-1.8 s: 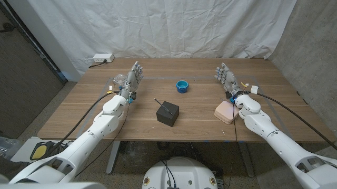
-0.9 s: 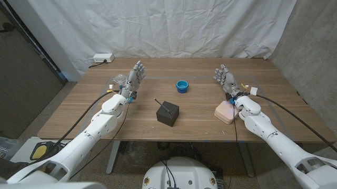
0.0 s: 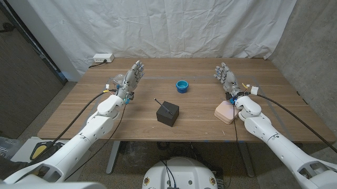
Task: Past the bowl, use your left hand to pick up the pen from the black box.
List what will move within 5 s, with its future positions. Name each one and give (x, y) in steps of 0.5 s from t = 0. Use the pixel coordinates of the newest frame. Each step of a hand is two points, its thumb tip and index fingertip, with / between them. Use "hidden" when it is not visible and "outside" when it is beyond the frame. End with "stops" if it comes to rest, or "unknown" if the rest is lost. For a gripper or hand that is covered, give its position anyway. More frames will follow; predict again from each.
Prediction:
left robot hand: (139, 61)/(142, 65) (139, 62)/(142, 64) (140, 63)/(141, 63) (140, 65)/(140, 63) (139, 66)/(140, 63) (139, 68)/(139, 63) (138, 71)/(138, 64) (139, 73)/(138, 65) (139, 74)/(138, 66) (140, 76)/(138, 67) (141, 78)/(139, 68)

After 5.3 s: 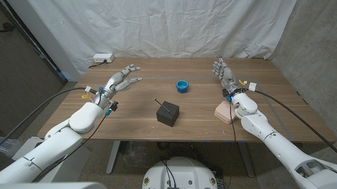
left robot hand: (141, 79)/(140, 68) (141, 82)/(141, 71) (141, 83)/(142, 72) (142, 85)/(143, 74) (142, 86)/(144, 75) (142, 88)/(145, 77) (144, 89)/(147, 79) (145, 90)/(149, 80) (146, 92)/(151, 82) (147, 93)/(153, 83) (148, 95)/(154, 86)
right robot hand: (220, 59)/(215, 62) (220, 59)/(214, 62) (219, 58)/(213, 62) (219, 58)/(213, 61) (218, 57)/(213, 61) (217, 57)/(212, 60) (217, 56)/(212, 60) (217, 55)/(211, 59) (217, 54)/(211, 58) (217, 54)/(211, 57) (218, 52)/(212, 56)

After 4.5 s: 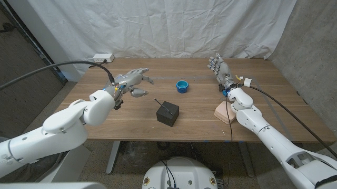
left robot hand: (147, 93)/(153, 83) (148, 95)/(154, 86) (149, 97)/(156, 88) (150, 98)/(156, 91) (149, 99)/(156, 94) (150, 101)/(155, 95) (152, 102)/(155, 95) (154, 102)/(157, 96) stops

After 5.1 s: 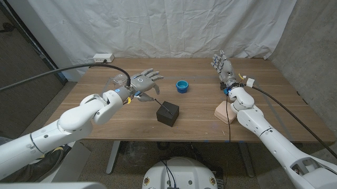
left robot hand: (154, 100)/(158, 94) (155, 100)/(158, 95) (155, 101)/(159, 96) (155, 101)/(159, 97) (155, 102)/(159, 97) (154, 103)/(158, 98) (156, 104)/(160, 99) (156, 105)/(161, 100) stops

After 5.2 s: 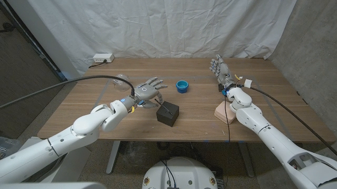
thin dark pen: (164, 107) (164, 107) (164, 107) (162, 107) (161, 108) (161, 107) (160, 105) (160, 103) (160, 101) (160, 98) (161, 96)
left robot hand: (158, 106)/(161, 103) (159, 105)/(161, 103) (159, 104)/(161, 102) (159, 104)/(161, 102) (159, 103)/(161, 102) (158, 102)/(160, 102) (158, 101)/(160, 101) (157, 99)/(160, 99) (158, 96)/(160, 96) (158, 94)/(160, 93) (159, 91)/(161, 90)

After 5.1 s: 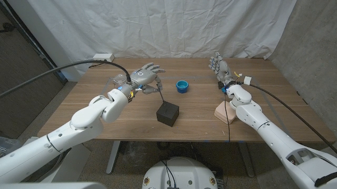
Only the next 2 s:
thin dark pen: (161, 95) (162, 92) (162, 89) (162, 86) (162, 82)
left robot hand: (159, 90)/(161, 90) (159, 87)/(161, 87) (159, 84)/(161, 83) (159, 80)/(161, 79) (159, 77)/(161, 76)

